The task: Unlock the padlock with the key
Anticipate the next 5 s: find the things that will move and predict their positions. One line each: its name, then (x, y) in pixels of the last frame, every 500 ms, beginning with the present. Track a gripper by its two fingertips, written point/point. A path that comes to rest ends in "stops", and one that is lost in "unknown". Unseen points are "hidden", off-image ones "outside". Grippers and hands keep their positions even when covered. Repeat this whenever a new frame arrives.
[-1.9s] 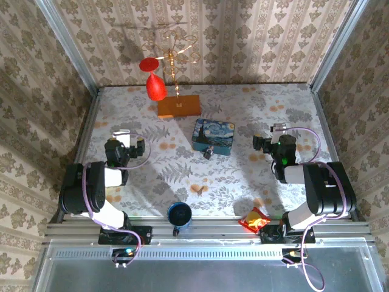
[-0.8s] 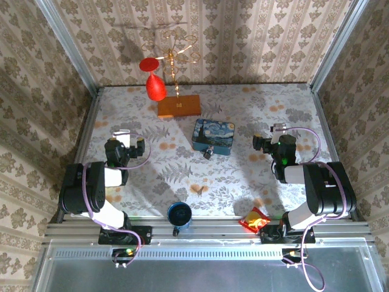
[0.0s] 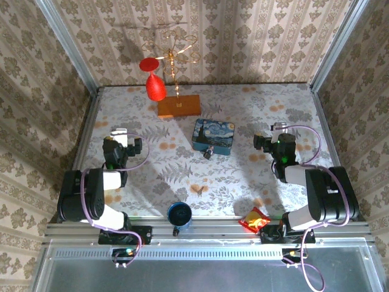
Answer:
small silver key: (201, 191) (201, 191) (201, 191) hidden hidden hidden hidden (217, 187) (218, 188) stops
robot's left gripper: (115, 136)/(136, 136) (107, 134)/(130, 130) (120, 140)/(141, 135) (119, 144)/(140, 137) (119, 144)/(140, 137) (119, 144)/(139, 137) (119, 141)/(140, 134) (123, 138)/(144, 133) stops
robot's right gripper: (259, 134)/(280, 134) (248, 130)/(271, 130) (215, 165)/(238, 159) (198, 188)/(217, 183) (197, 194)/(213, 189) (214, 193)/(226, 191) (224, 184)/(236, 183) (213, 181)/(223, 179) (212, 184)/(220, 182) (216, 187)/(220, 186) (216, 188)/(217, 188)

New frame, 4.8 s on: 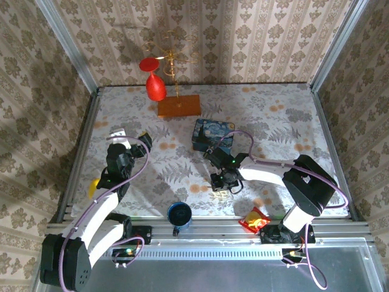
small silver key: (219, 191) hidden hidden hidden hidden hidden hidden hidden (198, 154) (198, 157) (198, 158)
robot's left gripper: (124, 138)/(144, 133) (123, 138)/(144, 132) (141, 140)/(159, 134) (178, 149)/(189, 149) (192, 142)/(198, 142) (194, 141)/(197, 141) (197, 141)/(197, 141) (190, 137)/(190, 137) (196, 152)/(196, 152) (197, 154)/(197, 154) (198, 156)/(198, 156)
robot's right gripper: (216, 188)/(218, 188) (216, 186)/(216, 186) (213, 165)/(213, 165) (208, 147)/(208, 147) (204, 145)/(204, 145) (203, 145)/(203, 145) (202, 145)/(202, 145) (204, 147)/(211, 146) (200, 159)/(204, 155) (200, 163)/(202, 159) (199, 165)/(201, 159)

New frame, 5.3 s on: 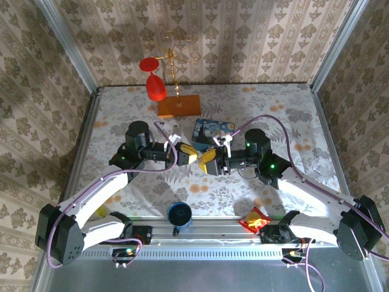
small silver key: (198, 158) (199, 158) (200, 158) (216, 150) hidden hidden hidden hidden hidden hidden hidden
blue Starry Night tin box: (213, 137) (213, 137) (213, 137) (213, 137) (213, 137) (212, 136) (211, 135) (203, 138) (197, 140) stops
small black padlock: hidden hidden (208, 153) (208, 153) (208, 153) (209, 152) (209, 151) (204, 154) (201, 157) hidden hidden
robot's left gripper: (198, 155)/(198, 155) (198, 155)/(198, 156) (197, 149)/(197, 154) (182, 130)/(195, 140) (175, 138)/(193, 139) (189, 133)/(205, 132) (194, 135)/(209, 133) (183, 141)/(199, 138) (168, 144)/(187, 139) (184, 157)/(203, 157) (193, 155)/(208, 156)
robot's right gripper: (199, 165)/(200, 160) (200, 163)/(200, 161) (201, 159)/(201, 159) (218, 151)/(218, 151) (246, 151)/(246, 151) (240, 137)/(240, 137) (236, 135)/(236, 135) (224, 132)/(224, 132) (228, 134)/(228, 134) (241, 150)/(241, 150) (246, 155)/(246, 155)

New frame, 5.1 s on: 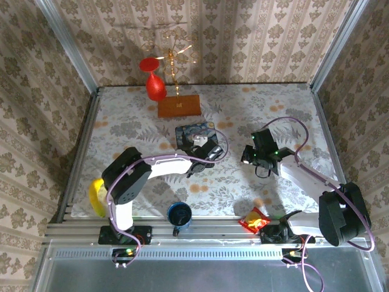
small silver key: hidden hidden hidden hidden hidden hidden (231, 167) (218, 167) (213, 166) (211, 164) (208, 162)
robot's left gripper: (193, 156)/(208, 156) (192, 154)/(206, 153) (193, 152)/(205, 151) (193, 154)/(204, 154) (194, 153)/(204, 152) (196, 153)/(202, 152) (198, 154)/(204, 153) (202, 154)/(207, 153) stops
robot's right gripper: (246, 155)/(246, 155) (246, 155)/(246, 155) (246, 155)/(246, 155) (245, 156)/(245, 156) (245, 156)/(245, 156) (244, 157)/(244, 157) (232, 169)/(232, 169) (219, 169)/(219, 169) (213, 168)/(213, 168) (210, 166)/(210, 166) (211, 164)/(211, 164)

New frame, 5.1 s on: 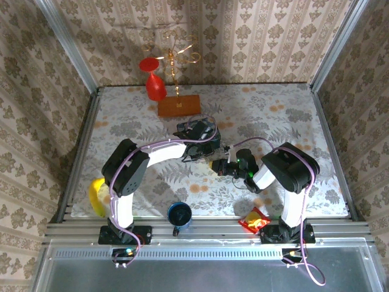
robot's right gripper: (211, 163)/(211, 163) (211, 162)/(211, 162) (211, 160)/(211, 160) (210, 159)/(210, 159) (211, 158)/(211, 158) (212, 155)/(212, 155) (212, 155)/(214, 156) (216, 158)/(218, 159) (215, 160)/(217, 161) (210, 162)/(212, 162) (210, 161)/(210, 161)

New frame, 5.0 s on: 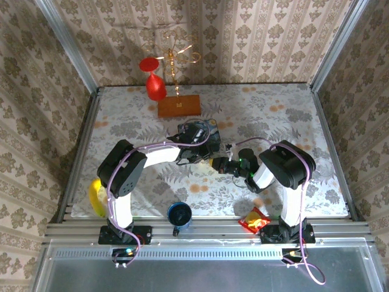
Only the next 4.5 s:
small silver key: (208, 161) (207, 159) (206, 157) (206, 156) (207, 155) (206, 154) (206, 153) (206, 152) (209, 151) (210, 152)
robot's left gripper: (205, 156)/(210, 154) (205, 157)/(213, 152) (201, 159)/(211, 153) (202, 153)/(208, 149) (204, 151)/(208, 149) (204, 152)/(208, 148) (205, 150)/(208, 147) stops
robot's right gripper: (210, 161)/(210, 161) (209, 160)/(209, 160) (209, 159)/(209, 159) (209, 159)/(209, 159) (210, 158)/(210, 158) (209, 157)/(209, 157) (209, 155)/(209, 155) (209, 154)/(209, 155) (211, 154)/(212, 156) (216, 152)/(220, 153)

